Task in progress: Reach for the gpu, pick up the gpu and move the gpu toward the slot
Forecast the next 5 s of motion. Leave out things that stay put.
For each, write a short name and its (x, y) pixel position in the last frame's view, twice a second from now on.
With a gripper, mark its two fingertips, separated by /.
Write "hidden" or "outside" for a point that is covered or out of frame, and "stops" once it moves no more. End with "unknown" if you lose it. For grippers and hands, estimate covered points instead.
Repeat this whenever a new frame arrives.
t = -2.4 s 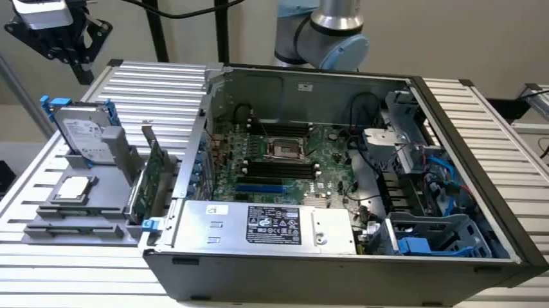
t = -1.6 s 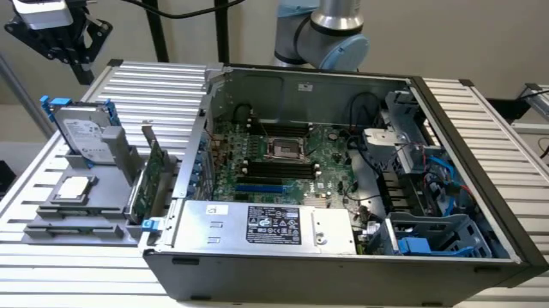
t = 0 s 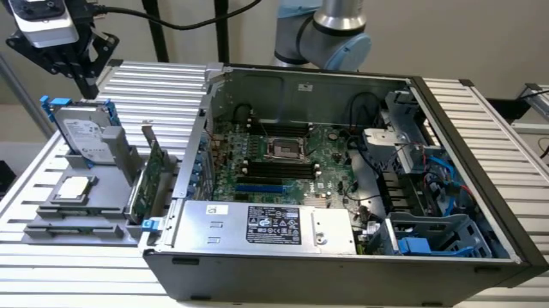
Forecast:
gripper: (93, 97)/(92, 97) (95, 105)/(94, 105) (100, 113)/(100, 113) (109, 120)/(108, 120) (117, 127)/(117, 127) (126, 134)/(125, 134) (127, 136)/(127, 136) (127, 136)/(127, 136) (127, 136)/(127, 136) (133, 136)/(122, 136) (139, 138)/(116, 137)

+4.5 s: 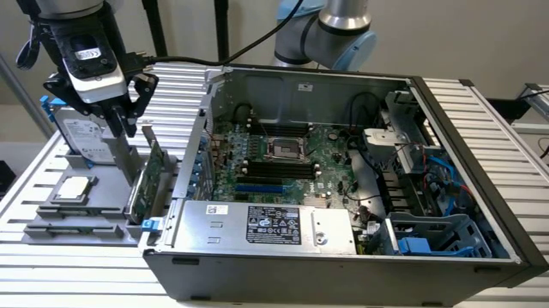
gripper: (133, 136)/(122, 136) (139, 138)/(116, 137) (136, 144)/(114, 143) (137, 148)/(116, 148) (141, 152)/(115, 151) (143, 156)/(117, 155) (144, 159)/(119, 159) (146, 163)/(120, 163) (147, 167)/(122, 166) (149, 170)/(124, 170) (151, 173)/(126, 173)

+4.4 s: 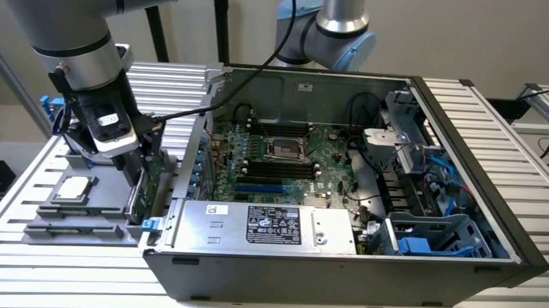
gripper: (149, 169)/(124, 169) (150, 173)/(126, 173) (152, 176)/(128, 176) (153, 179)/(129, 179) (154, 181)/(130, 181) (152, 182)/(133, 181) stops

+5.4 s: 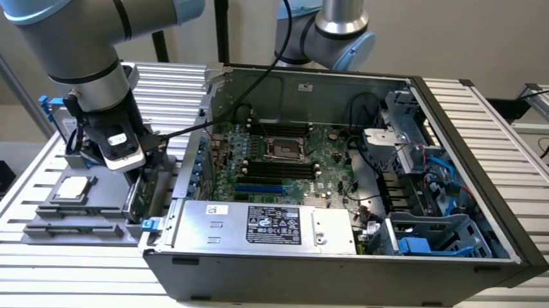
green graphics card: (143, 183) (141, 179) (139, 175) (137, 170) (134, 163) (131, 155) (128, 148) (134, 138) (141, 128) (147, 118) (160, 114)
gripper: (147, 180)/(137, 180) (146, 178)/(136, 177) (144, 173)/(133, 172) (141, 166)/(130, 166) (138, 157)/(127, 157) (136, 148)/(124, 147) (134, 137)/(122, 137) (134, 126)/(122, 126) (139, 115)/(126, 114) (152, 104)/(139, 103) (166, 95)/(153, 94)

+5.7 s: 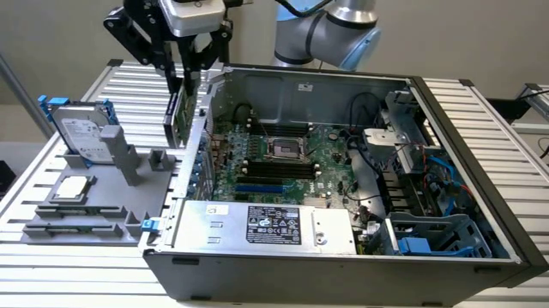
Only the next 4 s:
green graphics card: (181, 111) (196, 111) (212, 111) (229, 113) (249, 115) (266, 117) (282, 120) (292, 122) (298, 123)
gripper: (190, 94)/(176, 93) (206, 94)/(193, 93) (223, 95)/(210, 94) (240, 96)/(227, 95) (257, 97)/(244, 96) (273, 99)/(261, 98) (289, 103)/(277, 102) (304, 107)/(292, 106) (305, 107)/(293, 106)

